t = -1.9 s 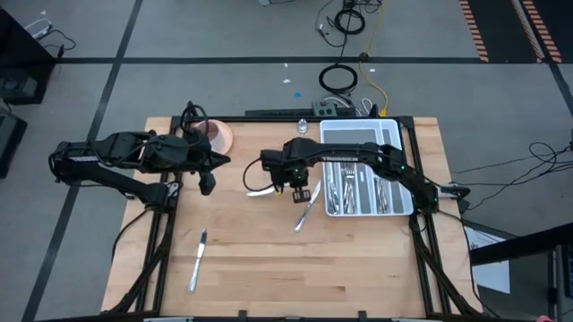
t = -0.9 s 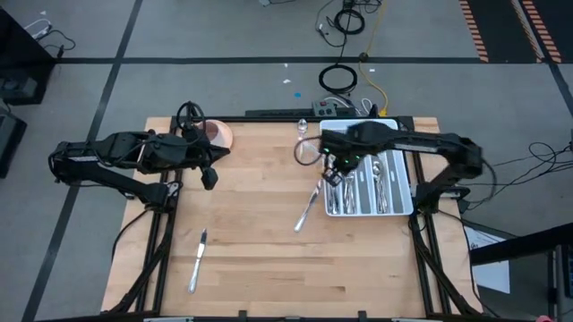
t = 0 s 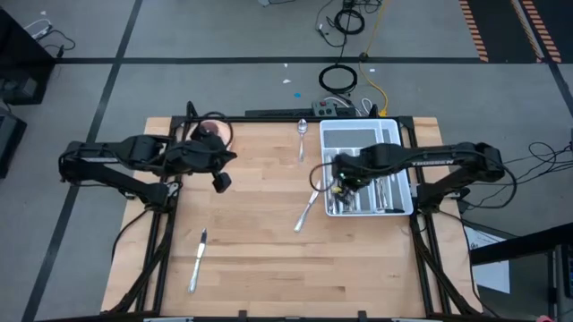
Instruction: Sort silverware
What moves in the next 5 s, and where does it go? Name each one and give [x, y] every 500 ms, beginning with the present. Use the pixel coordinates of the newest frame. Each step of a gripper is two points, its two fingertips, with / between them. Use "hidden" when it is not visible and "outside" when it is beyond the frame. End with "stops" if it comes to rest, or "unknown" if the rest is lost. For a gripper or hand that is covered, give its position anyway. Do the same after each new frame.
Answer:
silver table knife: [371, 203] [372, 206] [372, 208] [372, 208] [372, 207] [370, 207] [361, 189] [347, 163] [341, 167] [337, 177] [334, 182]
robot's right gripper: [346, 182]/[346, 182] [374, 206]/[374, 199] [366, 211]/[365, 204] [366, 210]/[365, 204] [367, 214]/[367, 208] [367, 211]/[367, 211] [363, 200]/[363, 200] [347, 163]/[347, 163] [337, 164]/[337, 164] [338, 177]/[338, 177] [333, 185]/[333, 185]

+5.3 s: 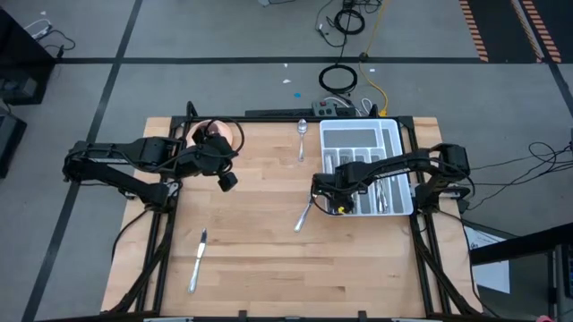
robot's left gripper: [238, 153]/[238, 153] [238, 152]/[238, 153] [237, 152]/[238, 152] [234, 134]/[235, 134] [229, 132]/[230, 132] [228, 133]/[228, 134] [234, 127]/[234, 128] [234, 121]/[234, 121] stops
robot's right gripper: [335, 186]/[335, 186] [338, 186]/[334, 185] [333, 179]/[329, 177] [302, 141]/[306, 137] [294, 137]/[300, 136] [299, 141]/[305, 140] [295, 117]/[301, 115] [309, 123]/[313, 118] [302, 129]/[306, 125] [300, 137]/[305, 134] [299, 144]/[302, 143]

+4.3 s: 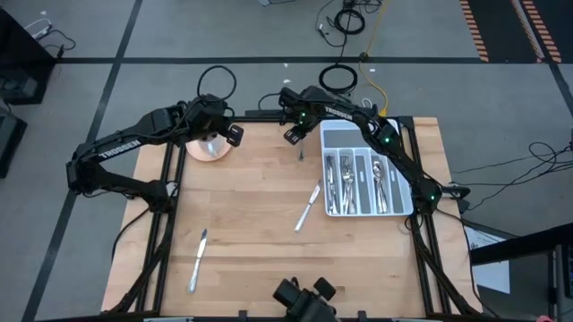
small silver spoon: [302, 140] [301, 140] [300, 140] [296, 141] [293, 149] [293, 154] [293, 154] [293, 155] [294, 156] [295, 157] [296, 163]
robot's right gripper: [302, 136]/[306, 132] [298, 144]/[303, 141] [302, 144]/[302, 144] [300, 149]/[300, 149] [296, 145]/[296, 145] [290, 147]/[297, 141] [295, 158]/[301, 151] [295, 163]/[302, 154] [300, 166]/[300, 166] stops

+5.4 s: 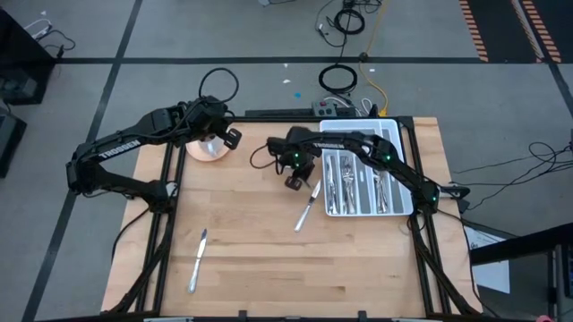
small silver spoon: [297, 171] [295, 170] [295, 170] [296, 171] [297, 169] [313, 162] [348, 155] [366, 169] [378, 182] stops
robot's left gripper: [230, 121]/[230, 121] [230, 121]/[230, 121] [230, 121]/[230, 121] [230, 121]/[230, 121] [230, 121]/[230, 121] [230, 121]/[230, 121] [230, 121]/[230, 121] [230, 121]/[230, 121] [235, 123]/[235, 123] [240, 129]/[241, 129] [263, 146]/[263, 146]
robot's right gripper: [306, 180]/[306, 180] [302, 173]/[304, 170] [289, 172]/[294, 165] [294, 173]/[296, 169] [300, 175]/[300, 175] [300, 161]/[300, 161] [345, 160]/[345, 160] [377, 180]/[377, 180] [378, 186]/[378, 186] [378, 182]/[382, 182] [371, 177]/[379, 176]

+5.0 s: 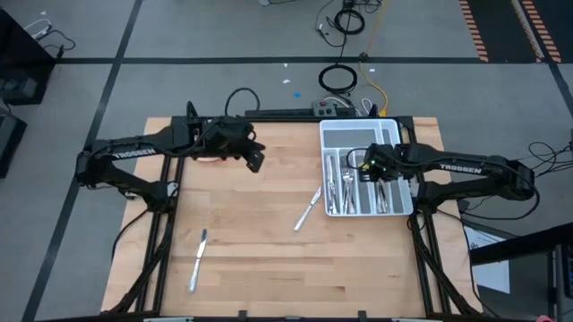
silver table knife: [308, 208] [308, 208] [308, 208] [308, 208] [308, 208] [309, 210] [290, 216] [266, 224] stops
robot's left gripper: [263, 146]/[263, 146] [292, 180]/[293, 180] [308, 206]/[308, 206] [306, 210]/[307, 212] [305, 209]/[310, 215] [298, 222]/[300, 224] [292, 230]/[292, 230] [257, 227]/[257, 227] [260, 220]/[260, 220] [226, 207]/[229, 210] [212, 200]/[215, 202]
robot's right gripper: [371, 177]/[379, 176] [368, 169]/[375, 168] [368, 170]/[375, 168] [367, 170]/[374, 168] [367, 170]/[374, 168] [367, 171]/[374, 168] [362, 174]/[368, 171] [357, 177]/[362, 174] [350, 187]/[353, 180] [316, 211]/[314, 198] [283, 215]/[276, 204]

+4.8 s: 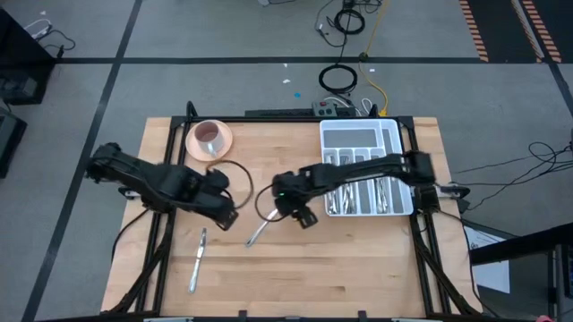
silver table knife: [266, 224] [266, 224] [266, 224] [266, 224] [266, 223] [275, 219] [290, 213] [306, 206] [319, 198] [330, 188] [340, 178]
robot's left gripper: [218, 205]/[221, 208] [206, 192]/[209, 194] [207, 188]/[210, 191] [208, 186]/[211, 189] [208, 187]/[210, 189] [208, 186]/[211, 188] [209, 183]/[211, 185] [210, 178]/[213, 180] [210, 177]/[213, 179] [210, 175]/[213, 177] [211, 169]/[214, 172]
robot's right gripper: [292, 214]/[286, 202] [275, 225]/[267, 216] [265, 228]/[256, 218] [271, 228]/[264, 222] [272, 223]/[272, 223] [273, 219]/[273, 219] [280, 223]/[280, 223] [297, 211]/[297, 211] [319, 191]/[319, 191] [341, 180]/[341, 180] [340, 181]/[340, 181]

